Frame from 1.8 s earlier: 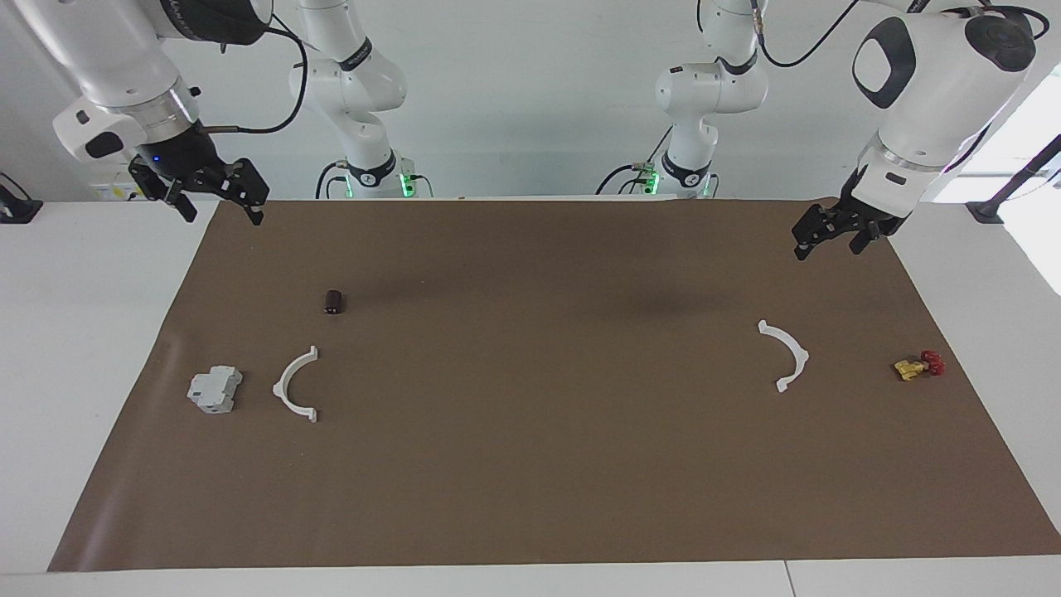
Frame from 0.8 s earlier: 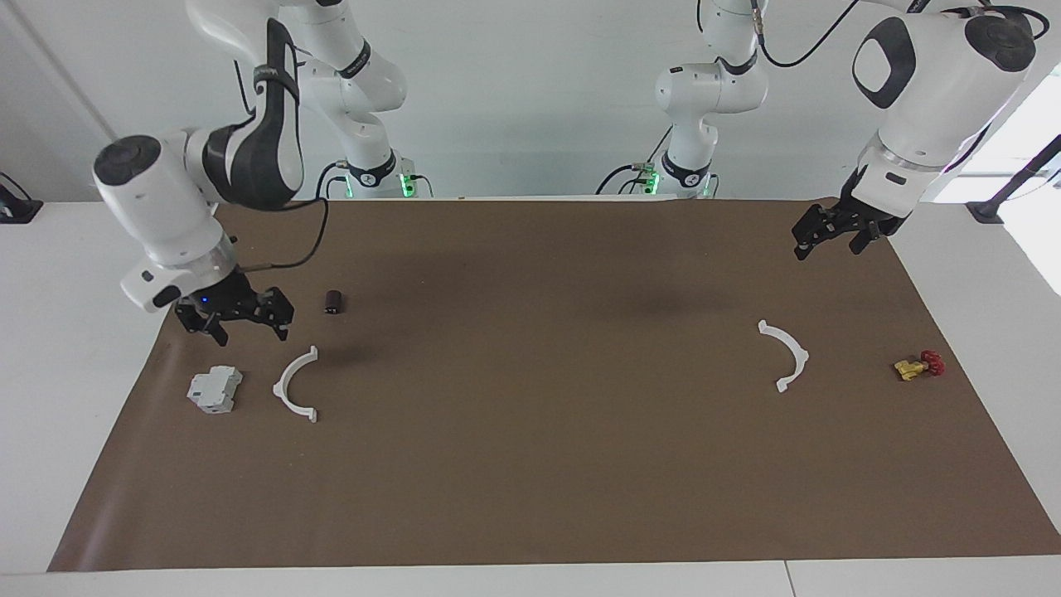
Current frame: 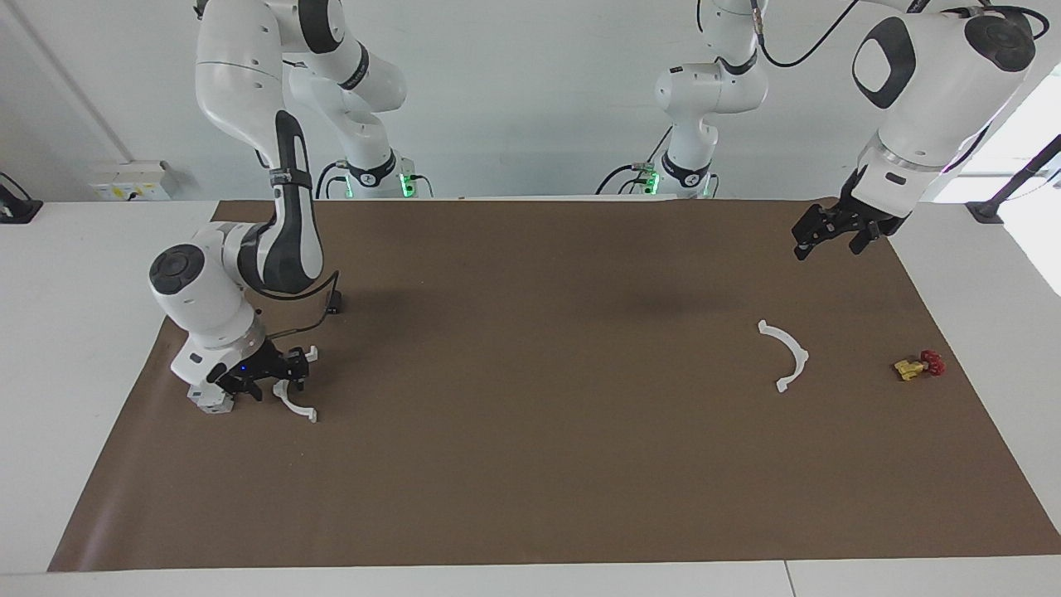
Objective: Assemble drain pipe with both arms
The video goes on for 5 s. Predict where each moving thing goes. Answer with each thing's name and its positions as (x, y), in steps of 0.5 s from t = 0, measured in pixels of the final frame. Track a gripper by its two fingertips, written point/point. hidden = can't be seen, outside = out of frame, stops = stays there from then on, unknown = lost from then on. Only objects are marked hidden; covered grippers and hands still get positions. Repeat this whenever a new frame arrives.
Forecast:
white half-ring pipe clamp: (295, 383) (296, 383) (306, 383) (387, 377) (497, 368) (526, 367) stops
robot's left gripper: (803, 255)/(854, 249) (803, 255)/(854, 249) (803, 255)/(854, 249) (802, 255)/(853, 249) (800, 261)/(852, 257) (798, 291)/(850, 293) (794, 340)/(843, 343) (796, 353)/(844, 357) (793, 365)/(838, 368) (792, 371)/(834, 374) (800, 372)/(829, 374)
robot's right gripper: (257, 397)/(299, 387) (266, 397)/(296, 389) (276, 396)/(288, 393) (393, 388)/(404, 386) (496, 378)/(506, 376) (500, 379)/(510, 377) (503, 380)/(518, 377) (428, 365)/(481, 361) (241, 272)/(302, 277) (192, 234)/(255, 236) (212, 216)/(272, 217)

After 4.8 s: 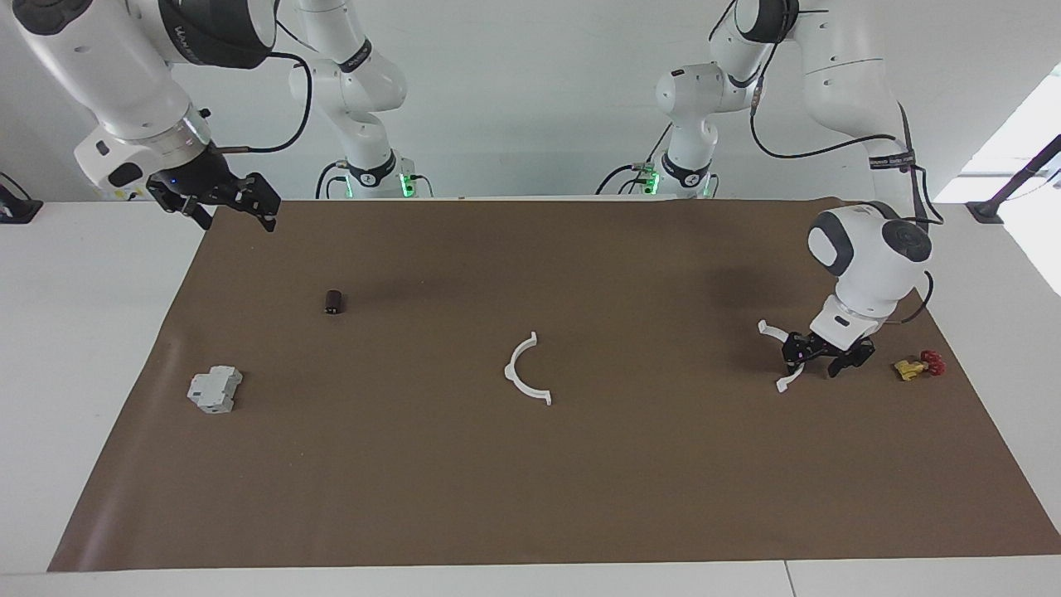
white half-ring pipe clamp: (786, 355) (786, 361) (765, 357) (716, 357) (661, 359) (605, 371) (583, 365) (572, 364) (565, 366) (559, 369) (555, 369)
robot's left gripper: (796, 372)/(832, 374) (809, 372)/(813, 372) (788, 364)/(792, 364) (748, 369)/(752, 370) (673, 372)/(676, 373) (622, 383)/(626, 384) (602, 378)/(606, 379) (587, 377)/(590, 379) (578, 376)/(581, 378) (575, 385)/(578, 386) (569, 382)/(572, 383)
robot's right gripper: (211, 222)/(270, 225) (206, 219)/(266, 221) (200, 218)/(260, 221) (192, 221)/(253, 223) (189, 222)/(249, 224) stops

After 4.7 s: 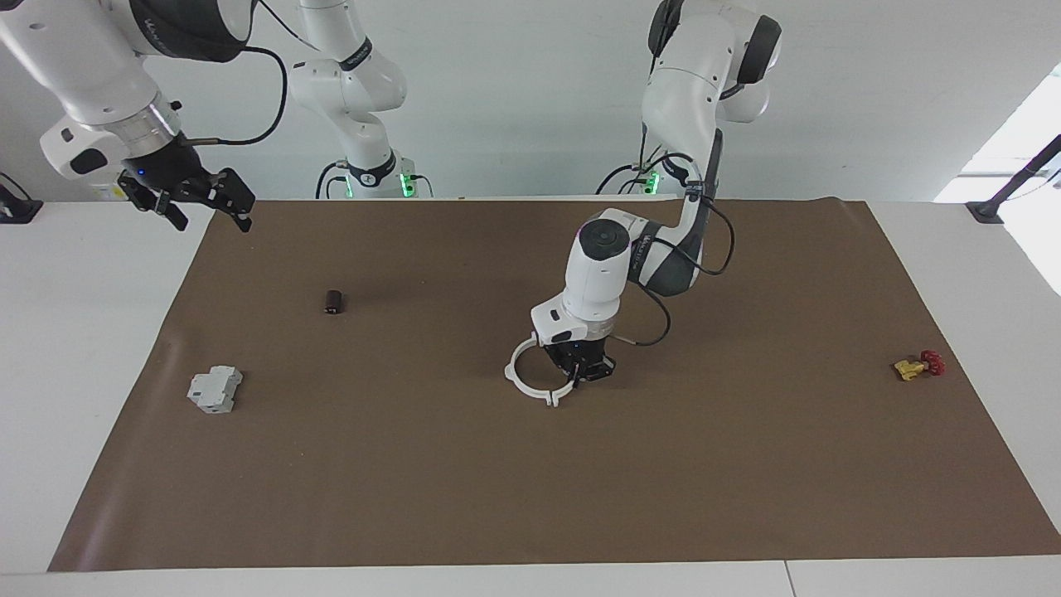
robot's left gripper: (572, 384)/(575, 385) (567, 381)/(571, 382) (564, 379)/(567, 380) (567, 381)/(570, 382) (565, 381)/(568, 383) (564, 381)/(567, 383) (555, 379)/(573, 387) (560, 371)/(603, 388) (676, 339)/(725, 344) (785, 315)/(833, 309) (835, 277)/(884, 268)

